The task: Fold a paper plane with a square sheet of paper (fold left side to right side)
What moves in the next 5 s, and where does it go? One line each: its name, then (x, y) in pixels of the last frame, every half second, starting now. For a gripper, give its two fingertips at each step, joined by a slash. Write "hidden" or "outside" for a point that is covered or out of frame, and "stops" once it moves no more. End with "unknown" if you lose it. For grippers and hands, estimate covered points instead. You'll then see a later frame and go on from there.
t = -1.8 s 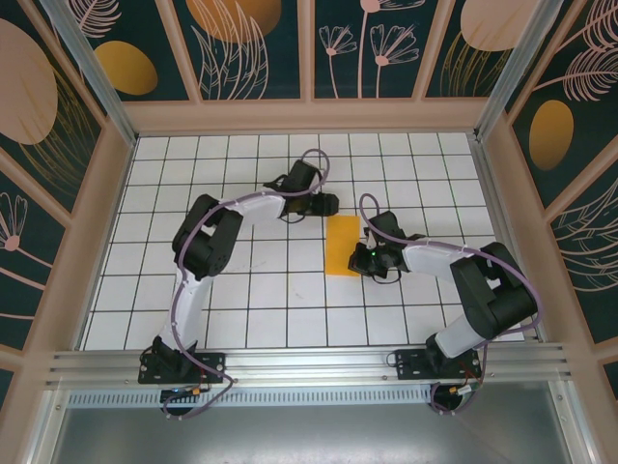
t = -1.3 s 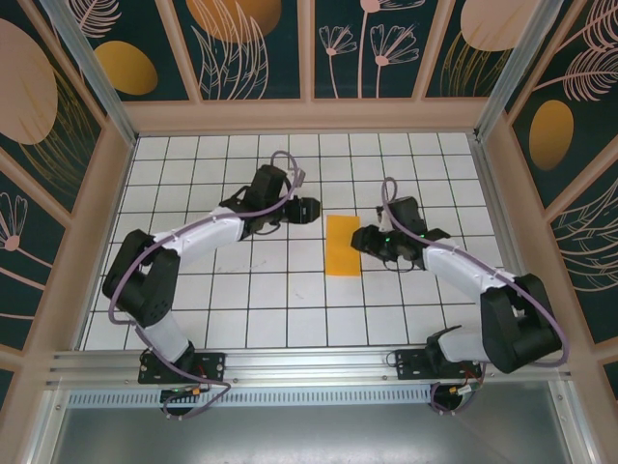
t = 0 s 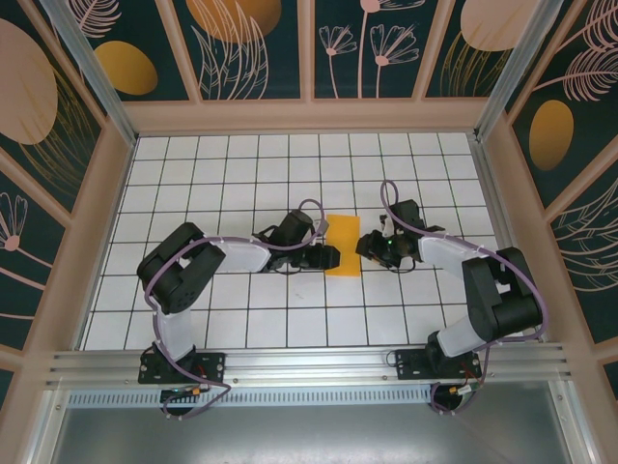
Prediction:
robot's left gripper: (327, 262)/(339, 262) (327, 262)/(338, 262) (328, 262)/(338, 262) (327, 262)/(338, 262) (327, 262)/(338, 262) (327, 262)/(338, 262) (328, 262)/(338, 262) (321, 263)/(334, 264) (333, 264)/(352, 274) (335, 261)/(359, 274) (342, 264)/(350, 269)
robot's right gripper: (358, 251)/(368, 257) (359, 228)/(369, 234) (354, 218)/(365, 223) (352, 218)/(364, 223) (350, 218)/(362, 223) (339, 222)/(351, 225) (340, 225)/(351, 228) (345, 241)/(351, 243) stops

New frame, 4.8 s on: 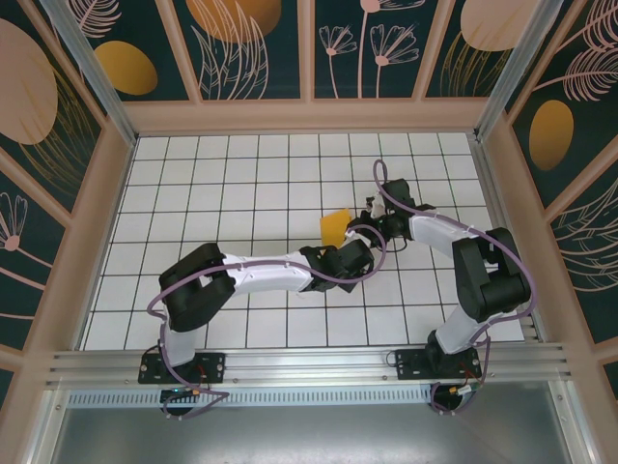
robot's left gripper: (339, 262)/(353, 270) (347, 267)/(347, 267) (342, 265)/(343, 265) (346, 265)/(347, 265) (343, 262)/(344, 263) (334, 263)/(334, 263) (329, 259)/(329, 259) stops
robot's right gripper: (345, 237)/(349, 239) (345, 236)/(351, 240) (374, 225)/(377, 227) (360, 268)/(360, 268) (357, 271)/(357, 271) stops

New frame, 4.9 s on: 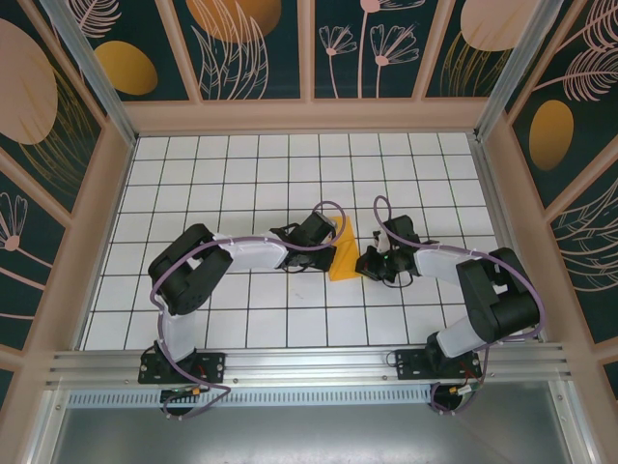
robot's left gripper: (327, 258)/(327, 258) (328, 257)/(328, 257) (328, 257)/(328, 257) (329, 256)/(329, 256) (329, 255)/(330, 256) (320, 251)/(330, 253) (335, 270)/(343, 271) stops
robot's right gripper: (356, 271)/(357, 271) (355, 258)/(356, 259) (339, 249)/(340, 249) (341, 253)/(342, 254) (343, 256)/(344, 257) (343, 256)/(344, 256) (343, 256)/(344, 256) (343, 256)/(344, 256) (346, 253)/(347, 254) (342, 255)/(343, 255) (343, 258)/(344, 258)

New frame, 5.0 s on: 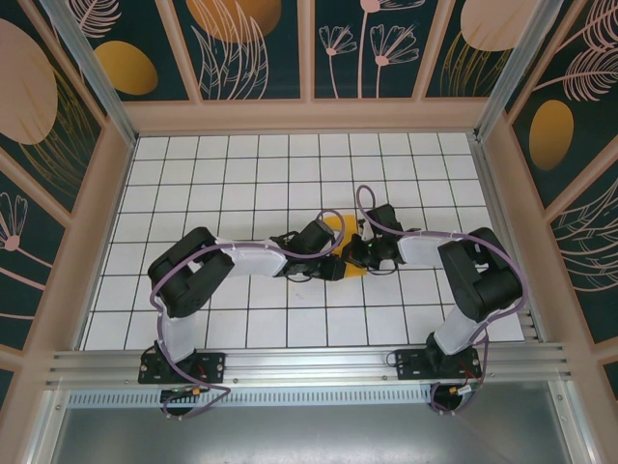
robot's right gripper: (343, 258)/(344, 258) (350, 251)/(351, 251) (359, 244)/(359, 244) (358, 244)/(359, 244) (358, 244)/(358, 244) (358, 244)/(358, 244) (357, 244)/(358, 244) (354, 243)/(354, 244) (342, 257)/(342, 257) (356, 244)/(356, 245) (356, 243)/(357, 243)

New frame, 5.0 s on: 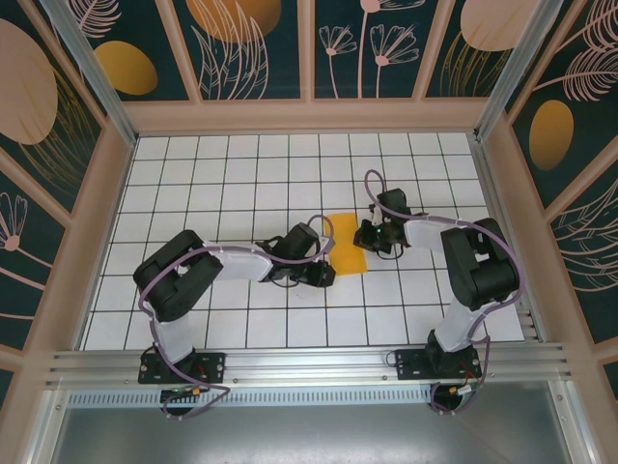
orange paper sheet: (345, 244) (346, 244) (346, 244) (346, 244) (345, 243) (345, 242) (345, 236) (345, 207) (340, 170) (329, 165) (327, 169)
robot's left gripper: (329, 279)/(333, 280) (310, 264)/(322, 266) (326, 244)/(340, 244) (336, 243)/(338, 243) (332, 241)/(334, 241) (327, 241)/(330, 241) (311, 236)/(327, 237) (286, 215)/(311, 214) (304, 197)/(318, 198) (319, 196)/(322, 196) (321, 198)/(321, 198)
robot's right gripper: (356, 243)/(357, 243) (359, 225)/(368, 228) (373, 234)/(387, 241) (365, 241)/(377, 248) (351, 242)/(360, 248) (345, 237)/(353, 242) (346, 233)/(347, 234) (354, 197)/(355, 197) (344, 167)/(344, 167) (337, 162)/(337, 162) (342, 165)/(344, 166)

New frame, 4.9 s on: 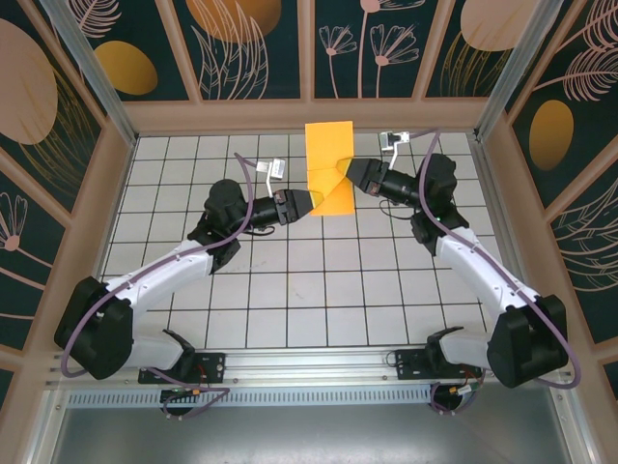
orange paper sheet: (330, 168) (315, 182) (297, 227) (299, 236) (300, 238) (300, 238) (300, 238) (300, 238) (299, 239) (315, 244) (318, 245)
robot's left gripper: (321, 197)/(322, 197) (307, 205)/(307, 205) (288, 244)/(288, 245) (300, 254)/(313, 262) (293, 215)/(316, 219) (254, 228)/(275, 222) (256, 224)/(277, 217) (256, 224)/(277, 217) (256, 223)/(276, 217) (261, 228)/(280, 223) (267, 238)/(284, 232)
robot's right gripper: (339, 164)/(340, 165) (385, 176)/(399, 183) (404, 207)/(424, 217) (401, 216)/(421, 226) (371, 224)/(389, 233) (320, 210)/(344, 218) (312, 216)/(329, 224) (310, 221)/(323, 229) (314, 225)/(314, 225) (329, 229)/(336, 232) (329, 222)/(342, 225)

